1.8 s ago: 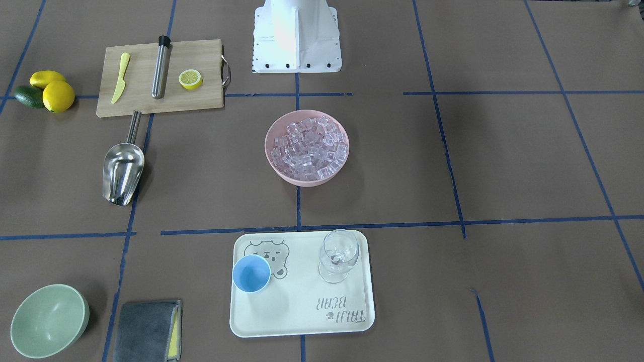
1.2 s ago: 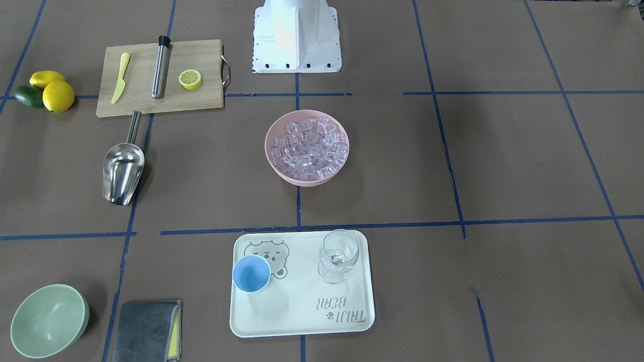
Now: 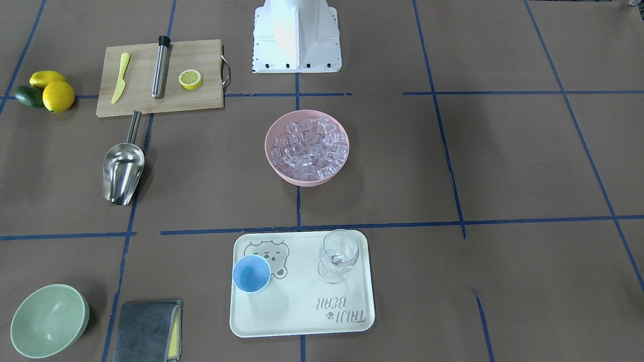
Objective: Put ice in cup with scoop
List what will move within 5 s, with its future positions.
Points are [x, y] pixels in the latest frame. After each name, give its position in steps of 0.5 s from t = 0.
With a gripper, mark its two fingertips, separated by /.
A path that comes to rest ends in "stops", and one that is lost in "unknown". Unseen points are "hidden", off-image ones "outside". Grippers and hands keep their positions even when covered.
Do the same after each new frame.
robot's left gripper: outside outside [642, 180]/[600, 155] [527, 179]/[498, 146] [429, 174]/[410, 141] [373, 160]/[362, 129] [349, 161]/[341, 132] stops
robot's right gripper: outside outside outside outside outside [11, 160]/outside [43, 151]/outside [89, 138]/[47, 143] [130, 131]/[93, 129] [149, 125]/[115, 123] [148, 129]/[121, 127]

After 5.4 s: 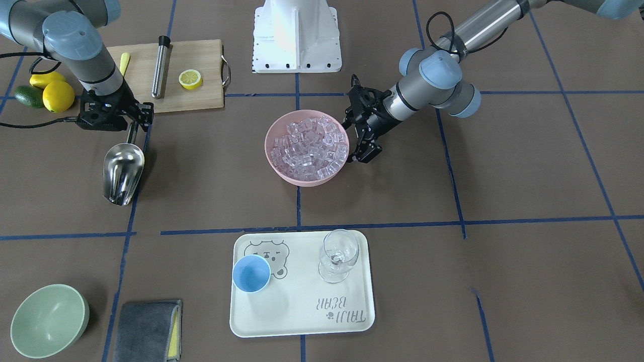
metal scoop: [124, 167] [127, 166] [131, 165] [150, 163] [176, 154] [208, 138] [237, 125] [252, 124] [266, 124] [277, 128] [286, 132]
robot's right gripper: [147, 129]/[127, 128] [148, 128]/[130, 127] [146, 126]/[137, 126] [154, 121]/[146, 121] [152, 125]/[145, 129] [176, 110]/[168, 114] [201, 89]/[193, 94] [207, 81]/[201, 87] [222, 90]/[216, 95] [235, 95]/[230, 100] [244, 97]/[239, 103]

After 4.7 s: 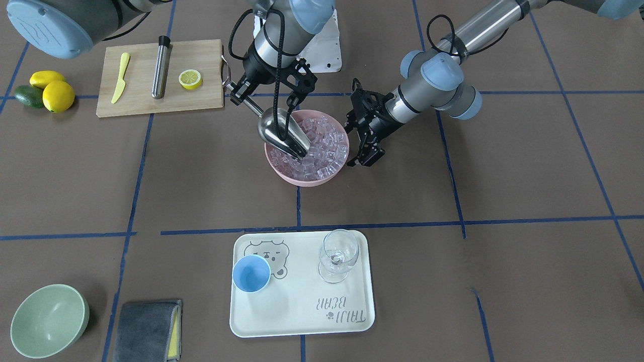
metal scoop: [281, 130] [289, 133] [297, 137] [303, 142] [303, 143] [299, 142] [293, 143] [277, 152] [260, 160] [242, 179] [222, 202]
robot's right gripper: [239, 96]/[235, 102] [247, 98]/[242, 104] [257, 110]/[253, 116] [260, 117]/[256, 122] [255, 119]/[251, 125] [255, 123]/[251, 128] [257, 123]/[252, 128] [252, 119]/[247, 124] [224, 130]/[216, 135] [203, 155]/[194, 160] [183, 185]/[173, 191]

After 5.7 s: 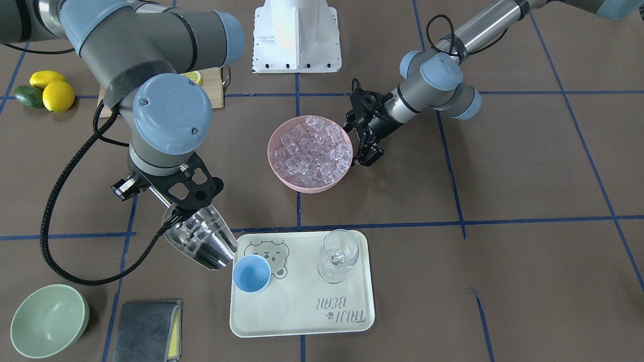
metal scoop: [197, 232] [199, 230] [201, 231] [204, 233] [191, 239] [172, 246] [129, 228] [86, 201] [60, 180] [78, 175] [94, 170]
robot's right gripper: [153, 180]/[144, 186] [150, 176]/[141, 183] [157, 179]/[148, 186] [157, 179]/[148, 187] [159, 179]/[150, 186] [145, 181]/[134, 188] [109, 152]/[96, 155] [72, 124]/[59, 124] [87, 134]/[77, 134] [106, 131]/[98, 131] [115, 128]/[106, 128]

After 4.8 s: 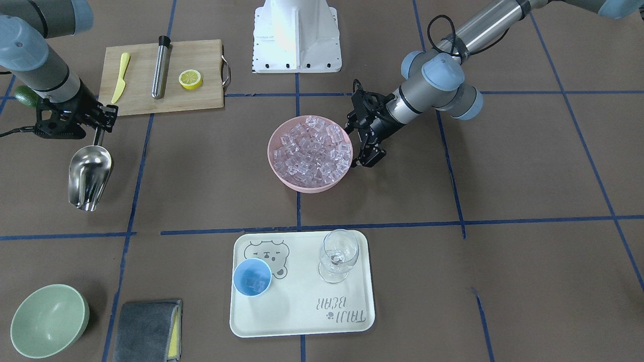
metal scoop: [91, 171] [99, 170] [108, 168] stops
robot's left gripper: [349, 167]/[341, 139] [349, 167]/[340, 139] [348, 167]/[340, 139] [349, 167]/[340, 139] [350, 168]/[341, 140] [360, 176]/[350, 147] [401, 197]/[385, 168] [472, 215]/[449, 184] [618, 226]/[576, 200] outside outside
robot's right gripper: [112, 129]/[103, 128] [119, 126]/[110, 126] [123, 126]/[114, 126] [133, 126]/[107, 126] [140, 136]/[103, 137] [93, 153]/[50, 158] [28, 155]/outside outside outside stops

